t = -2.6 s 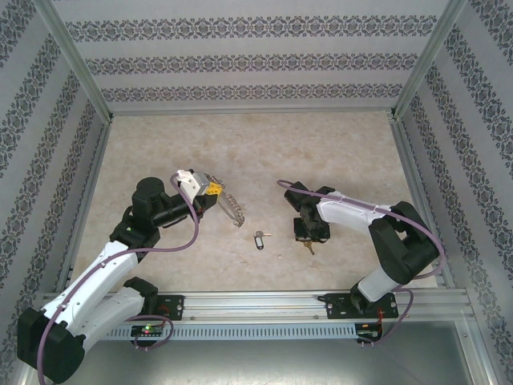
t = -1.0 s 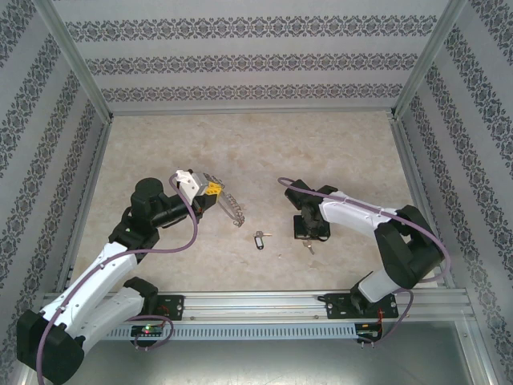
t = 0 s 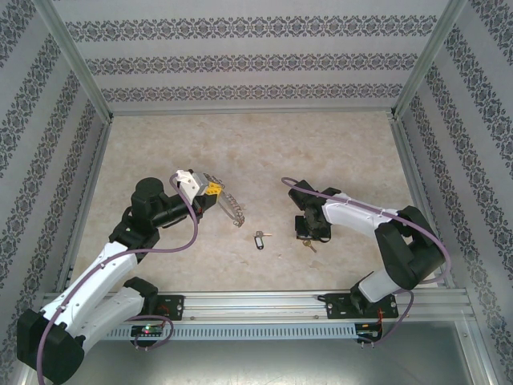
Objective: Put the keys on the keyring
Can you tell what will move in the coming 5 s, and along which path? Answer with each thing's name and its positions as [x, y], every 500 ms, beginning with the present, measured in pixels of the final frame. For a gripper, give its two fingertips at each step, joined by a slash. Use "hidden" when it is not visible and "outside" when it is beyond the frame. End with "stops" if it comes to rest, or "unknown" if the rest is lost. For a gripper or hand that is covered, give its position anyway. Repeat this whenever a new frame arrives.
large metal keyring with clips: [224, 200] [226, 203] [228, 205] [234, 210] [254, 221] stops
key with red tag: [308, 242] [298, 237] [289, 231] [281, 226] [280, 219] [267, 215] [260, 214] [259, 211] [258, 209] [259, 210] [260, 213]
robot's left gripper: [221, 189]/[221, 189] [221, 189]/[221, 189] [222, 189]/[222, 189] [233, 200]/[233, 200] [252, 211]/[252, 211] [255, 209]/[255, 209] stops
robot's right gripper: [307, 237]/[309, 237] [308, 236]/[308, 236] [284, 223]/[285, 223] [281, 223]/[281, 222] [280, 215]/[280, 215] [268, 211]/[269, 210] [260, 210]/[260, 209] [258, 206]/[258, 206] [257, 203]/[257, 203] [264, 202]/[264, 202] [261, 211]/[261, 210]

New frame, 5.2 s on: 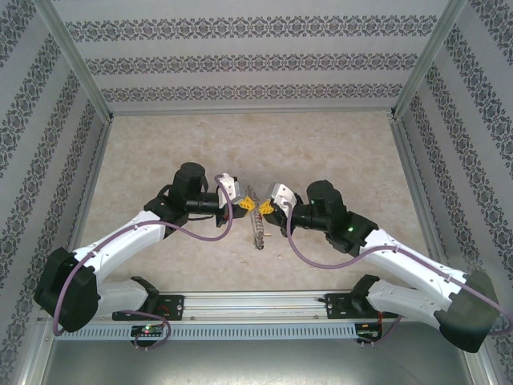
large metal keyring with clips: [255, 217] [256, 217] [255, 216] [254, 215] [254, 213] [254, 207] [256, 207] [256, 206] [255, 205] stops
key with red tag: [261, 214] [259, 214] [257, 212] [256, 211] [255, 207] [256, 202] [259, 199] [260, 197] [258, 195] stops
robot's left gripper: [255, 207]/[255, 207] [255, 207]/[255, 207] [255, 207]/[255, 207] [254, 206]/[254, 206] [254, 204]/[254, 204] [254, 199]/[254, 199] [254, 198]/[254, 198] [253, 195]/[253, 195] [254, 195]/[255, 196] [254, 198]/[255, 202] [248, 191]/[250, 196]
robot's right gripper: [260, 210]/[260, 210] [258, 210]/[258, 209] [258, 205]/[258, 205] [256, 204]/[256, 203] [256, 200]/[256, 200] [258, 195]/[258, 194] [261, 193]/[261, 193] [261, 190]/[262, 189] [259, 190]/[260, 190] stops

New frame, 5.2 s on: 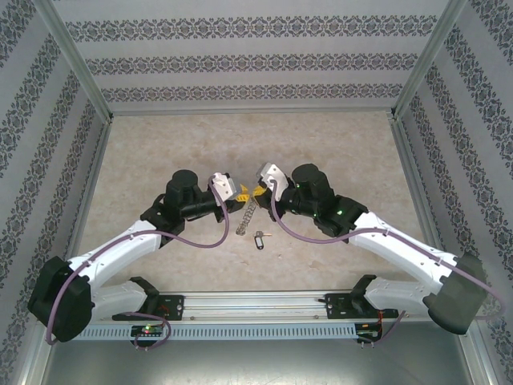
large metal keyring with clips: [252, 202] [246, 214] [244, 218] [241, 221] stops
key with red tag: [254, 197] [245, 209] [242, 210] stops
robot's left gripper: [248, 192]/[249, 196] [228, 195]/[230, 198] [231, 209]/[233, 213] [232, 212]/[234, 217] stops
robot's right gripper: [254, 193]/[254, 192] [245, 205]/[246, 205] [237, 209]/[238, 209] stops

